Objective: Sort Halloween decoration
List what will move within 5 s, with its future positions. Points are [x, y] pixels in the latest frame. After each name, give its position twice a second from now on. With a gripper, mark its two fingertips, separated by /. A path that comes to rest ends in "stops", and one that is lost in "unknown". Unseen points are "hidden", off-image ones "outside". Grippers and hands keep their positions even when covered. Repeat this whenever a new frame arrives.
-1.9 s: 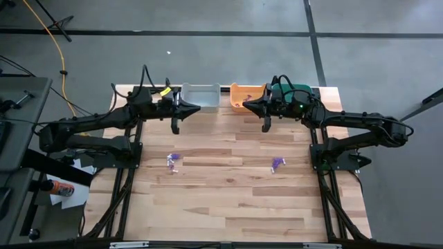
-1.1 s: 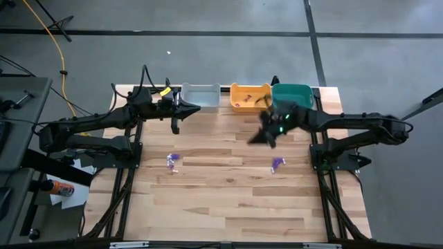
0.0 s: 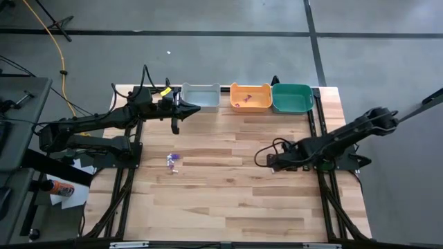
robot's left gripper: [201, 108]/[201, 108] [201, 108]/[201, 108] [201, 108]/[201, 108] [201, 108]/[201, 108] [201, 106]/[201, 106] [219, 131]/[219, 131] [233, 132]/[231, 137] [237, 136]/[234, 140] [240, 136]/[237, 140] stops
robot's right gripper: [279, 167]/[283, 167] [275, 168]/[281, 169] [275, 167]/[279, 168] [279, 168]/[279, 168] [270, 170]/[271, 170] [247, 150]/[247, 150] [239, 143]/[239, 143] stops

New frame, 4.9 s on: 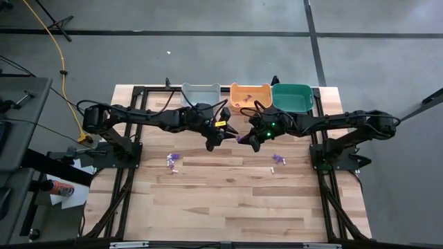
robot's left gripper: [238, 134]/[236, 137] [238, 136]/[236, 139] [238, 136]/[236, 139] [238, 137]/[237, 138] [238, 134]/[238, 134] [235, 122]/[235, 122] [236, 133]/[235, 134] [237, 133]/[235, 138] [236, 135]/[234, 140] [239, 134]/[237, 139] [240, 137]/[239, 139]

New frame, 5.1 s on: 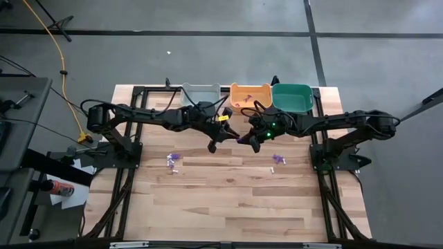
purple spider decoration: [238, 140] [239, 138] hidden hidden hidden hidden hidden hidden [199, 99] stops
small magenta decoration: [239, 141] [239, 142] hidden [242, 157] [242, 157] [242, 157] [242, 157] [242, 157] [242, 157] [242, 157] hidden
robot's left gripper: [239, 137]/[239, 138] [239, 137]/[239, 137] [239, 127]/[239, 127] [212, 111]/[212, 111] [199, 97]/[199, 97] [196, 94]/[196, 94] [201, 97]/[201, 97] [197, 96]/[197, 96] [196, 90]/[201, 91] [203, 80]/[207, 84] [194, 94]/[197, 98]
robot's right gripper: [238, 141]/[238, 141] [238, 144]/[238, 143] [238, 144]/[239, 143] [240, 141]/[241, 139] [241, 128]/[242, 127] [242, 120]/[243, 119] [242, 120]/[244, 119] [243, 118]/[244, 117] [243, 118]/[244, 117] [247, 144]/[247, 141] [247, 157]/[245, 152]

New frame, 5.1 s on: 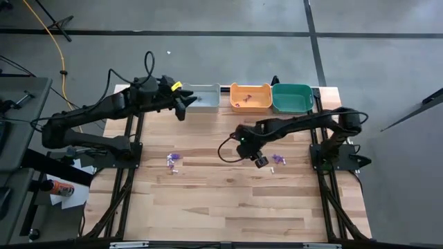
robot's left gripper: [193, 93]/[196, 97] [192, 92]/[196, 97] [192, 93]/[196, 98] [189, 86]/[192, 91] [191, 80]/[194, 86] [192, 78]/[195, 83] [192, 78]/[195, 83] [192, 78]/[195, 83] [192, 78]/[195, 83] [192, 79]/[196, 85] [214, 101]/[216, 107]
robot's right gripper: [247, 158]/[244, 153] [244, 160]/[241, 156] [243, 158]/[242, 156] [255, 148]/[255, 148] [262, 140]/[262, 140] [254, 87]/[254, 87] [255, 98]/[255, 98] [255, 97]/[255, 97] [252, 97]/[257, 97] [247, 91]/[252, 89] [250, 122]/[252, 118]

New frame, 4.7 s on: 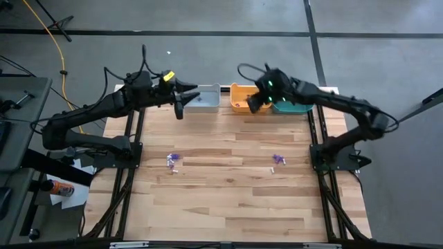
robot's left gripper: [198, 87]/[200, 93] [226, 112]/[228, 118] [226, 103]/[228, 109] [221, 99]/[222, 105] stops
robot's right gripper: [248, 101]/[252, 98] [255, 137]/[257, 133] [283, 159]/[279, 153] [282, 165]/[278, 160] [280, 163]/[278, 161] [270, 158]/[270, 158] [285, 161]/[284, 160] [283, 160]/[280, 156] stops

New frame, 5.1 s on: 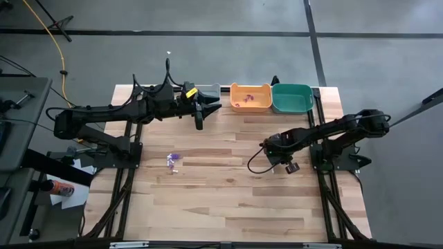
small magenta decoration: hidden hidden [249, 119] [230, 110] [225, 110] [224, 110] [224, 111] hidden hidden hidden [251, 101]
robot's left gripper: [220, 99]/[222, 105] [220, 99]/[222, 105] [215, 94]/[217, 100] [206, 93]/[207, 100] [209, 106]/[209, 111] [206, 105]/[207, 110] stops
robot's right gripper: [280, 160]/[279, 158] [279, 158]/[279, 158] [255, 142]/[255, 142] [229, 111]/[229, 111] [226, 107]/[226, 107] [226, 107]/[226, 107] [226, 106]/[226, 106] [242, 78]/[242, 78] [246, 98]/[246, 98] [250, 96]/[251, 96] [244, 87]/[250, 86]

